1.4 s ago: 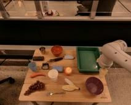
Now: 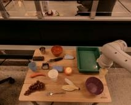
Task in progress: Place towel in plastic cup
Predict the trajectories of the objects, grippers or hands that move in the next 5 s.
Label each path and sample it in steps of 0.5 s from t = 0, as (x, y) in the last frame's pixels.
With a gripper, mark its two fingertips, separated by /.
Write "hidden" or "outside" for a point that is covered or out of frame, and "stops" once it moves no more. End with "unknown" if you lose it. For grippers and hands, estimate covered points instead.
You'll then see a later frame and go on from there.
robot's right gripper: (101, 76)/(97, 61) (101, 76)/(97, 61) (101, 76)/(97, 61) (101, 76)/(97, 61) (101, 76)/(97, 61) (95, 76)/(91, 62) (91, 76)/(87, 62) (86, 75)/(82, 61) (81, 74)/(77, 61) (77, 74)/(73, 61) (73, 75)/(68, 61)

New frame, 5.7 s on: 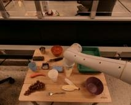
robot's right gripper: (67, 75)/(62, 62) (65, 70)/(60, 58) (68, 63)/(63, 52) (70, 62)/(64, 51) (70, 59)/(64, 49) (72, 59)/(67, 49) (72, 60)/(68, 50) (71, 60)/(66, 50) (70, 60)/(66, 50) (71, 59)/(67, 49) (71, 59)/(67, 50)

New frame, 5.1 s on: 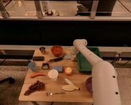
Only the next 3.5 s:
light blue towel: (69, 57) (68, 57) (67, 56) (67, 56) (66, 55) (65, 55) (64, 54) (63, 53)
robot's right gripper: (71, 59)/(67, 50) (71, 59)/(67, 51) (70, 56)/(69, 54) (69, 56)/(69, 55) (69, 56)/(69, 55) (69, 54)/(68, 53) (68, 52)/(67, 51) (66, 51)/(65, 50)

